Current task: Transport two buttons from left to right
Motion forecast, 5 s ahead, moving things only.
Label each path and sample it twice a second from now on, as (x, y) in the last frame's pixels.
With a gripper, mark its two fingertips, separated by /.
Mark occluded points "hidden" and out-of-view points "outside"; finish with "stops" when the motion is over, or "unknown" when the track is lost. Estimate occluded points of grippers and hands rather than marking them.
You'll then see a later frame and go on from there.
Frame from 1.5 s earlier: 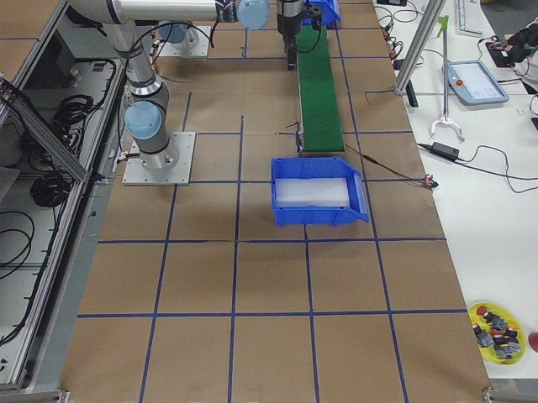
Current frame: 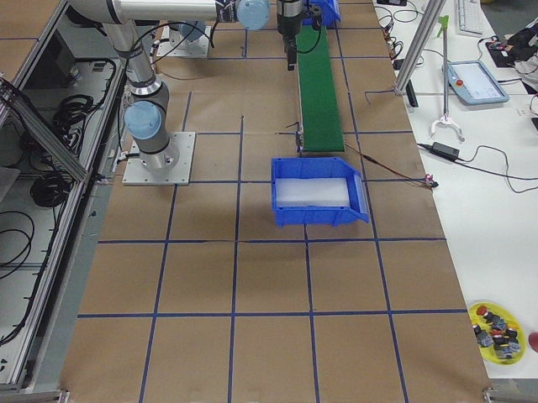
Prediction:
robot's left gripper: outside outside outside outside/(292, 7) (290, 4)/(291, 12) (290, 8)/(291, 13) (292, 5)/(292, 9) outside outside outside (311, 21)/(311, 25)

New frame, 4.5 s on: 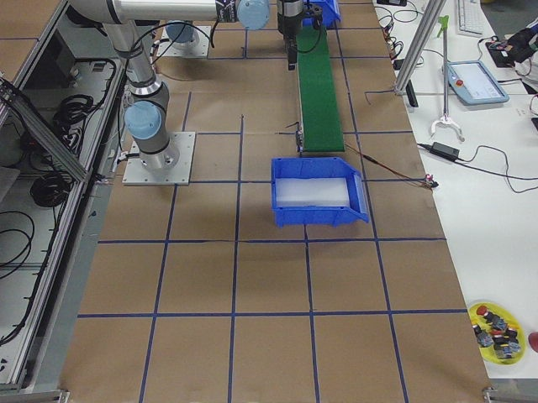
yellow-capped push button: hidden hidden hidden (310, 35) (311, 38) (311, 41) (311, 44) (311, 47) (312, 51) (313, 54) (313, 58)
robot's left gripper: outside (311, 21)/(311, 25) (308, 31)/(308, 36) (310, 26)/(311, 33) (313, 1)/(315, 11) outside outside outside outside outside (314, 3)/(314, 11)

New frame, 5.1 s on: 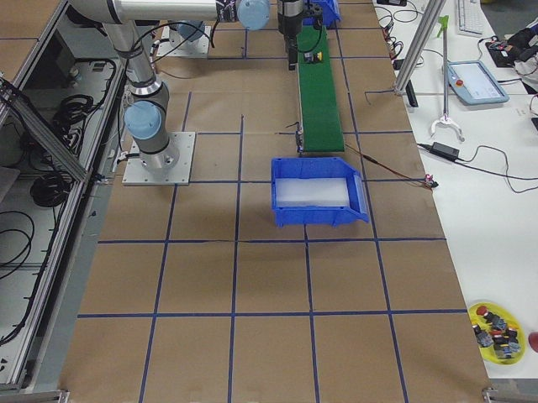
yellow-capped push button: (314, 58) (314, 61) (314, 64) (315, 67) (315, 70) (315, 74) (316, 77) (316, 81) (316, 84) (317, 88) (317, 92)
robot's left gripper: (314, 3)/(314, 12) (313, 7)/(313, 14) (313, 4)/(313, 8) outside outside outside outside/(316, 1) (314, 12)/(313, 17) (311, 26)/(311, 31) (311, 29)/(310, 33) (316, 16)/(315, 26)
robot's right gripper: (289, 53)/(292, 70) (289, 53)/(292, 70) (289, 53)/(292, 70) (289, 53)/(292, 70) (289, 53)/(292, 70) (290, 53)/(292, 70) (290, 53)/(292, 70) (290, 53)/(292, 70) (291, 54)/(293, 71) (305, 62)/(309, 78) (327, 68)/(331, 84)

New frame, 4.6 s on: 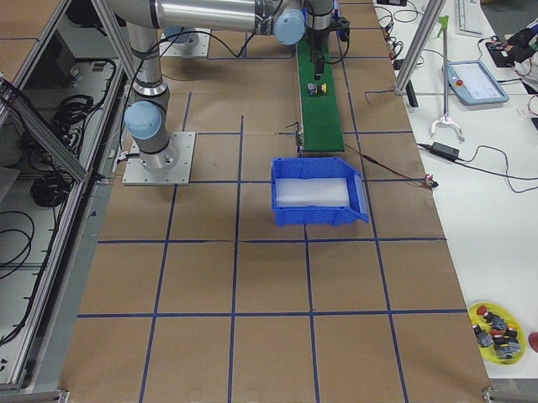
yellow-capped push button: (317, 89) (318, 93) (318, 96) (319, 100) (319, 104) (319, 108) (319, 111) (326, 114) (341, 117) (339, 140) (331, 160)
robot's left gripper: (311, 28)/(311, 33) (317, 11)/(316, 21) outside outside outside stops
robot's right gripper: (313, 63)/(317, 79) (328, 70)/(332, 87) (327, 81)/(330, 97) (325, 86)/(328, 102) (323, 92)/(326, 108) (321, 99)/(324, 115) (320, 106)/(322, 119) (323, 109)/(325, 116) (342, 112)/(343, 120) (346, 141)/(349, 150) (327, 166)/(330, 176)

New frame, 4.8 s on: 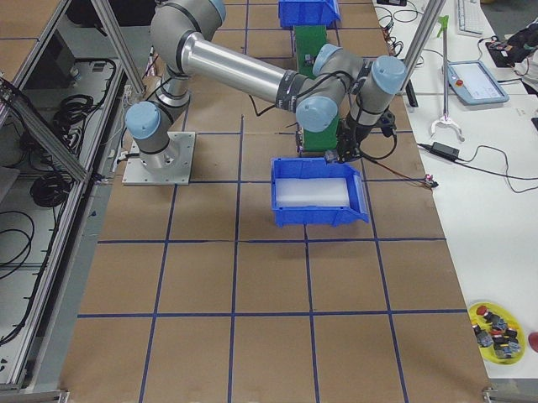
yellow-capped push button: (336, 155) (324, 167) (312, 178) (300, 190) (297, 191) stops
red-capped push button: (313, 60) (313, 63) (314, 66) (314, 69) (315, 72) (315, 75) (315, 78) (316, 81) (316, 84) (317, 87) (318, 90)
robot's right gripper: (337, 153)/(340, 163) (318, 178)/(321, 188) (306, 183)/(308, 192) (299, 186)/(302, 196) (295, 187)/(298, 199) (298, 180)/(302, 202) (314, 171)/(318, 193) (345, 120)/(353, 140) (342, 70)/(345, 89) (322, 60)/(324, 78) (320, 70)/(322, 88)

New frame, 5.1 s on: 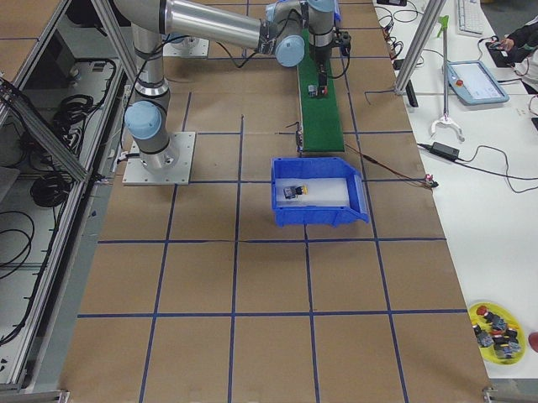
red-capped push button: (318, 91) (318, 94) (318, 97) (319, 101) (319, 105) (319, 110) (324, 113) (335, 115) (337, 134) (336, 160) (335, 187)
robot's right gripper: (319, 72)/(322, 89) (317, 79)/(319, 96) (317, 85)/(318, 102) (318, 88)/(319, 105) (318, 95)/(319, 112) (319, 102)/(320, 118) (320, 114)/(320, 121) (333, 115)/(333, 123) (344, 138)/(346, 147) (343, 174)/(345, 184) (337, 186)/(338, 195)

